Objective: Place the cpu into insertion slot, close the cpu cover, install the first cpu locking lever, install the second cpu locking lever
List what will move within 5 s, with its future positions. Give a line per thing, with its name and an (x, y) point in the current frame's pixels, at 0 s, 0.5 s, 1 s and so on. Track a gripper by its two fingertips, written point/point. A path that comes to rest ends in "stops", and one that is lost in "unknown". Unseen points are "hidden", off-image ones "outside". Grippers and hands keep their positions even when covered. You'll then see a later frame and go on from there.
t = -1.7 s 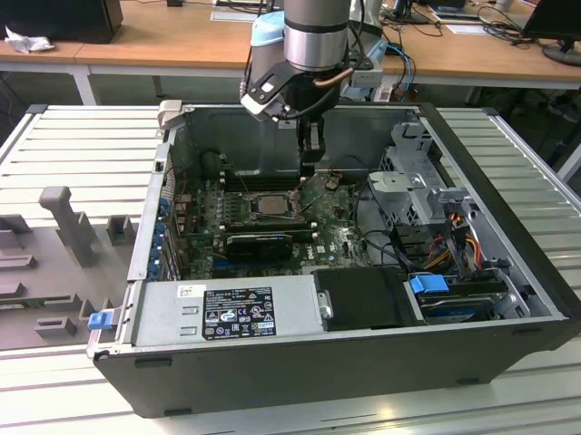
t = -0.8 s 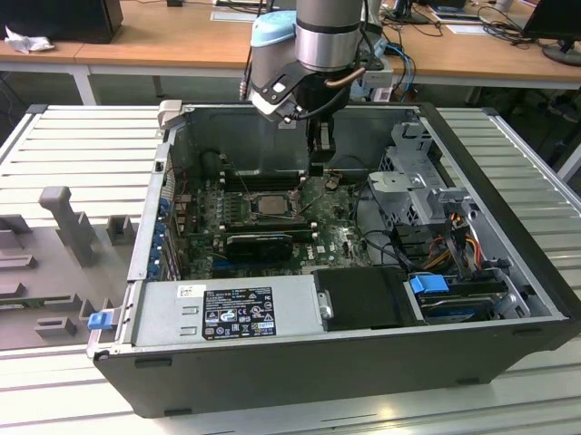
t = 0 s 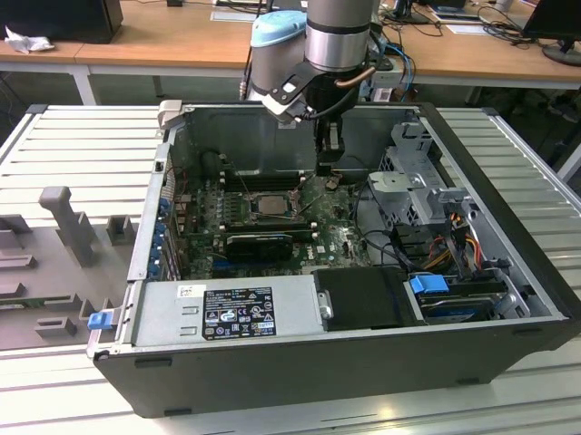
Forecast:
gripper: (324, 176)/(324, 176) (330, 176)/(330, 175) (333, 176)/(333, 175) (336, 176)/(336, 175) (338, 176)/(338, 175) (337, 179)/(337, 179) (336, 185)/(336, 185) (333, 189)/(333, 189) (329, 189)/(329, 189) stops

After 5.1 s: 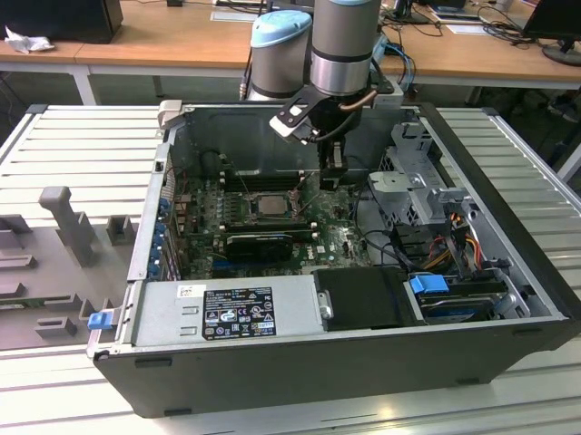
metal CPU socket cover: (306, 192) (306, 192) (305, 192) (305, 191) (304, 191) (303, 191) (301, 191) (299, 191) (297, 190) (292, 192) (286, 196)
gripper: (326, 189)/(326, 189) (326, 189)/(325, 189) (325, 189)/(325, 189) (324, 189)/(324, 189) (323, 189)/(323, 189) (321, 189)/(321, 189) (318, 187)/(318, 187) (312, 187)/(312, 187) (311, 187)/(311, 187) (309, 188)/(309, 187) (302, 188)/(301, 187)

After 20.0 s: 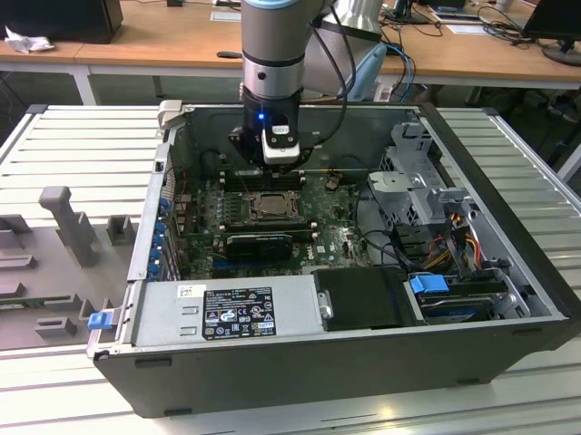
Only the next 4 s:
gripper: (269, 187)/(269, 187) (269, 187)/(268, 187) (260, 187)/(260, 187) (257, 184)/(257, 184) (256, 183)/(256, 183) (255, 184)/(255, 184) (246, 184)/(246, 184) (231, 184)/(231, 184) (225, 179)/(225, 179)

